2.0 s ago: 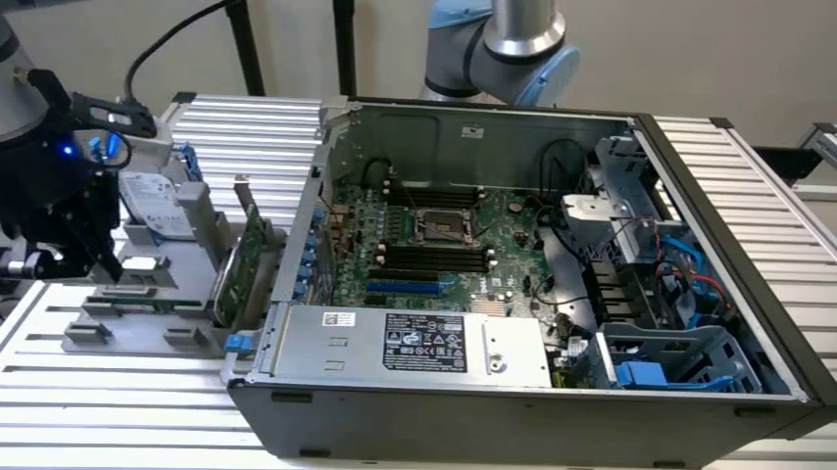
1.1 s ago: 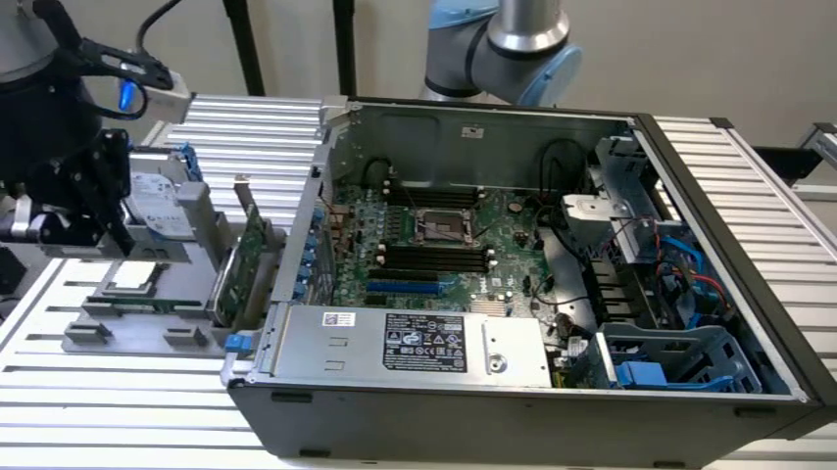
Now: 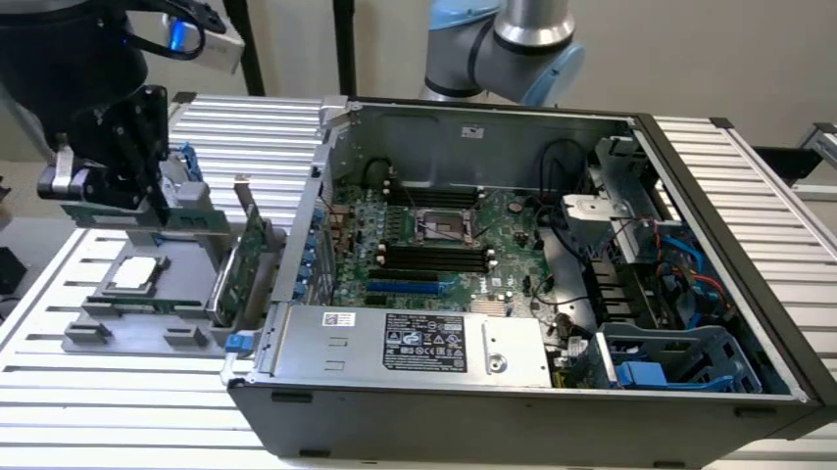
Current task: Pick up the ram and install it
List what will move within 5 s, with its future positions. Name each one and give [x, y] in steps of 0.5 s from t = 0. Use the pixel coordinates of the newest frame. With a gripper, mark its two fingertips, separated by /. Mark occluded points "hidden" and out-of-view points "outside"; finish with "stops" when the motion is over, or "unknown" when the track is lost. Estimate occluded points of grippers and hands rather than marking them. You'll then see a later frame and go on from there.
green RAM stick: [146, 219] [172, 211] [196, 208] [223, 207] [251, 207] [279, 207] [307, 207] [334, 208] [358, 205] [380, 202] [403, 200]
gripper: [157, 215]/[157, 215] [180, 206]/[180, 206] [207, 203]/[207, 203] [234, 202]/[234, 202] [262, 202]/[262, 202] [289, 203]/[289, 203] [317, 204]/[317, 204] [344, 204]/[344, 204] [372, 205]/[372, 205] [398, 203]/[398, 203] [415, 198]/[415, 198]

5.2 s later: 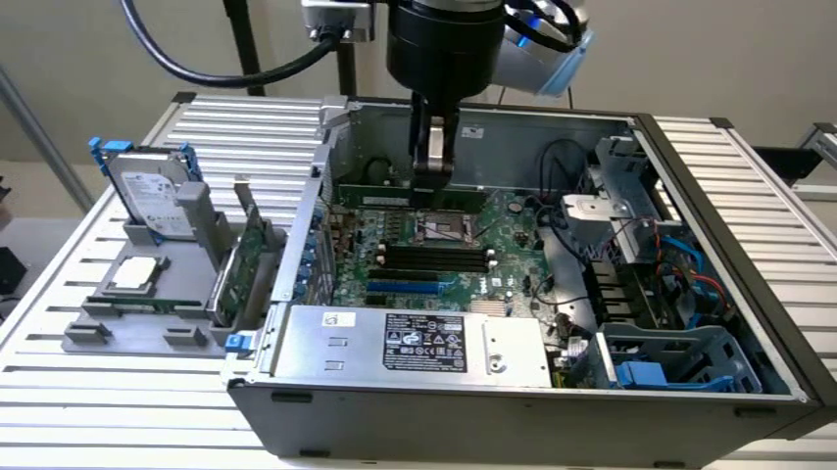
green RAM stick: [412, 198] [419, 196] [425, 193] [432, 191] [438, 188] [439, 188] [439, 188] [438, 186] [438, 187] [437, 191] [436, 196]
gripper: [421, 196]/[421, 196] [431, 191]/[431, 191] [440, 189]/[440, 189] [446, 185]/[446, 185] [446, 185]/[446, 185] [446, 185]/[446, 185] [446, 185]/[446, 185] [445, 184]/[445, 184] [443, 183]/[443, 183] [442, 186]/[442, 186] [441, 193]/[441, 193]

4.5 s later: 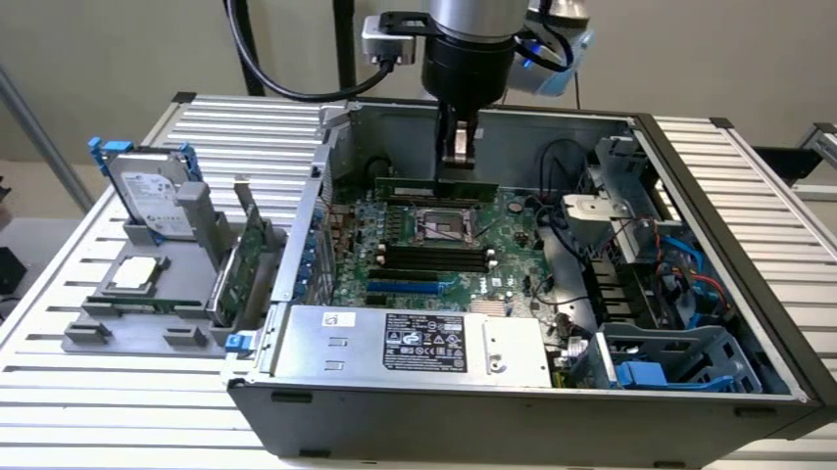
green RAM stick: [437, 191] [436, 196] [437, 201] [438, 206] [439, 209] [439, 214] [438, 221] [437, 227] [437, 233] [436, 239] [436, 244]
gripper: [442, 186]/[442, 186] [441, 193]/[441, 193] [443, 199]/[443, 199] [445, 204]/[445, 204] [445, 206]/[445, 206] [444, 212]/[444, 212] [443, 219]/[443, 219] [443, 226]/[443, 226] [443, 231]/[443, 231] [443, 237]/[443, 237] [443, 243]/[443, 243]

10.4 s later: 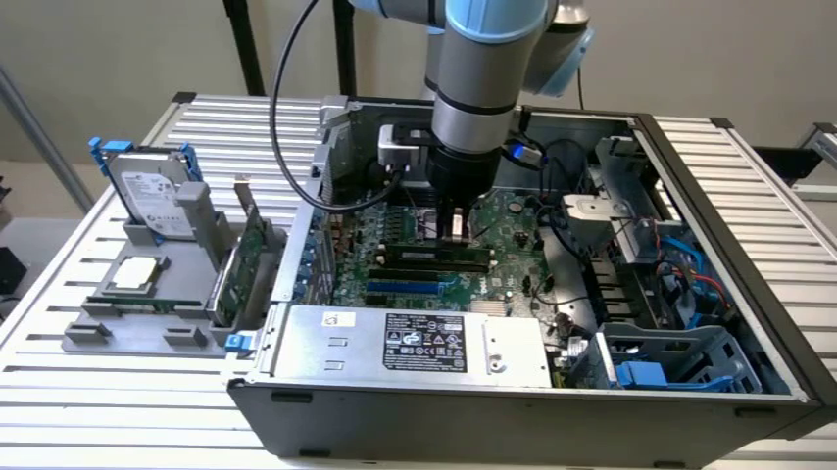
gripper: [442, 254]/[442, 254] [442, 254]/[442, 254] [442, 254]/[442, 254] [442, 254]/[442, 254] [442, 255]/[442, 255] [442, 226]/[445, 274] [442, 223]/[445, 271] [442, 216]/[445, 264] [442, 243]/[442, 243] stops

